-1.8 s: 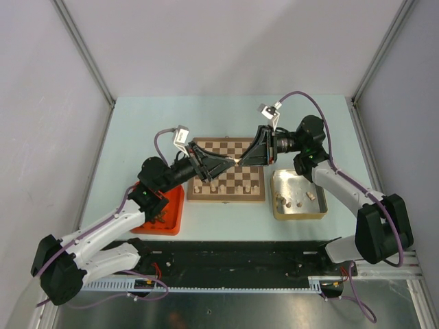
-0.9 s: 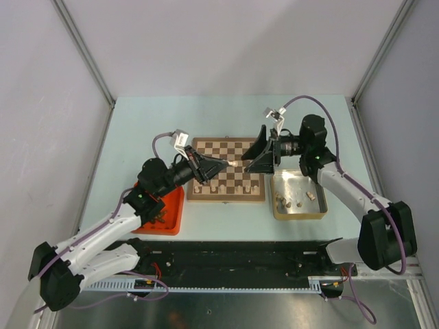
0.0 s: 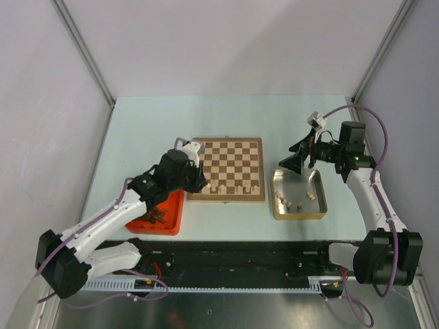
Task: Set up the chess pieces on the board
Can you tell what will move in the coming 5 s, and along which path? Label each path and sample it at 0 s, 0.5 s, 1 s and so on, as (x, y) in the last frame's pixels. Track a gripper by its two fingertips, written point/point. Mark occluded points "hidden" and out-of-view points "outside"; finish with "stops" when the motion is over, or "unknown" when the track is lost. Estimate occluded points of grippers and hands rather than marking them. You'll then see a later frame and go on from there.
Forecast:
tall light chess piece: (206, 182) hidden hidden hidden (223, 178) (229, 183) (232, 186) stops
robot's left gripper: (203, 180)/(206, 181) (202, 183)/(205, 184) (204, 183)/(207, 184) (205, 179)/(208, 180) (221, 172)/(224, 173) (229, 179)/(231, 181) (231, 181)/(234, 182) (232, 181)/(234, 182) (231, 182)/(234, 184) stops

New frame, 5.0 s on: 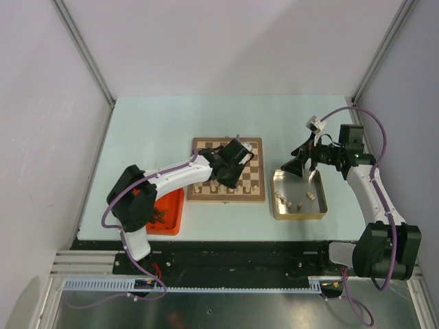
robot's left gripper: (230, 184)/(234, 186) (230, 183)/(235, 186) (230, 183)/(234, 185) (230, 183)/(233, 185) (229, 184)/(234, 186) (228, 183)/(235, 186) (220, 168)/(238, 176) (180, 152)/(204, 159) (163, 163)/(188, 172) stops
robot's right gripper: (282, 166)/(291, 154) (282, 167)/(291, 154) (282, 166)/(291, 154) (282, 166)/(291, 154) (282, 167)/(291, 154) (282, 167)/(291, 154) (283, 168)/(293, 155) (284, 181)/(292, 169) (284, 197)/(287, 191) (287, 196)/(291, 190) (305, 192)/(311, 186)

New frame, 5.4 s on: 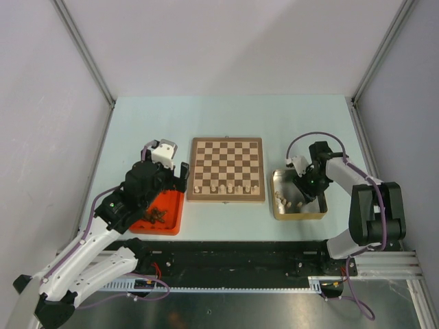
light chess knight: hidden hidden hidden (289, 176) (276, 178) (274, 180) (272, 181) (270, 182) hidden hidden hidden
robot's left gripper: (163, 162)/(188, 171) (164, 162)/(188, 171) (169, 162)/(193, 171) (198, 167)/(215, 176) (221, 168)/(233, 175) (235, 171)/(247, 176) (251, 172)/(263, 173) (250, 175)/(263, 167) (245, 179)/(256, 168) (248, 178)/(257, 170) (253, 178)/(257, 173)
robot's right gripper: (307, 201)/(314, 195) (311, 200)/(313, 198) (306, 193)/(308, 191) (290, 181)/(292, 179) (277, 183)/(278, 181) (275, 185)/(276, 183) (273, 187)/(273, 184) (267, 187)/(268, 184) (263, 180)/(263, 177) (259, 180)/(259, 177) (258, 179)/(259, 176)

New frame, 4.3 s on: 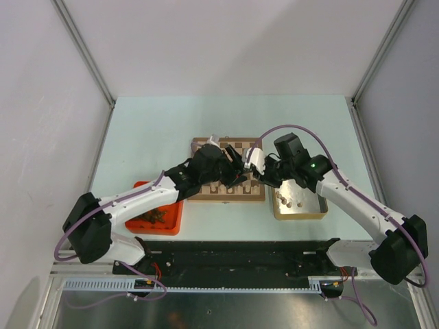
light chess knight: hidden hidden hidden (246, 177) (229, 178) hidden hidden hidden hidden (206, 189) (206, 189)
robot's left gripper: (247, 178)/(257, 168) (251, 179)/(258, 172) (255, 176)/(256, 175) (254, 174)/(254, 174) (228, 175)/(228, 175) (207, 187)/(207, 187) (206, 185)/(206, 185) (206, 186)/(206, 186) (206, 187)/(208, 188) (204, 186)/(210, 189) (199, 171)/(213, 177)
robot's right gripper: (259, 181)/(259, 178) (258, 179)/(259, 176) (258, 180)/(258, 177) (257, 190)/(261, 170) (271, 186)/(277, 165) (276, 185)/(284, 166) (276, 186)/(284, 166) (276, 186)/(284, 166) (277, 186)/(284, 167) (277, 186)/(284, 167) (279, 183)/(289, 164)

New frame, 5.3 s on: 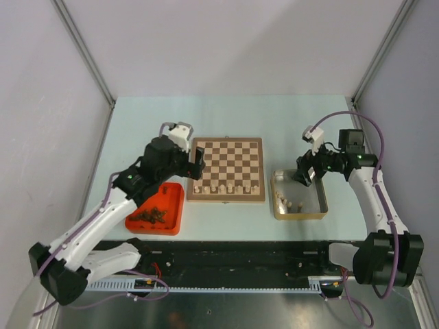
robot's left gripper: (181, 155)/(205, 164) (171, 162)/(194, 173) (170, 161)/(193, 172) stops
robot's right gripper: (292, 177)/(305, 163) (285, 194)/(290, 187) (284, 200)/(289, 193) (284, 202)/(286, 199) (291, 194)/(292, 193) (274, 176)/(274, 175) (257, 175)/(257, 174) (254, 182)/(254, 181) stops

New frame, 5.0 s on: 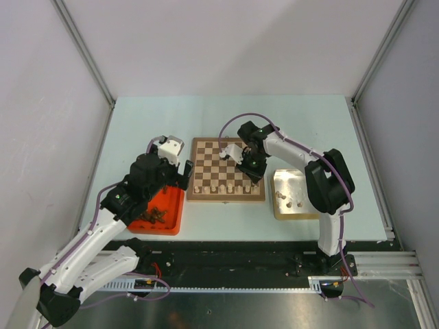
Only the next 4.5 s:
light chess pawn: (281, 197) (281, 197) (281, 197) (281, 197) (281, 197) (281, 197) (281, 197) (284, 195) (290, 190) (289, 191)
robot's right gripper: (255, 182)/(256, 181) (255, 181)/(256, 180) (254, 181)/(255, 177) (268, 171)/(271, 165) (287, 189)/(288, 181) (277, 195)/(277, 187) (276, 195)/(276, 190) (281, 190)/(281, 189) (277, 173)/(277, 173) (248, 175)/(248, 174)

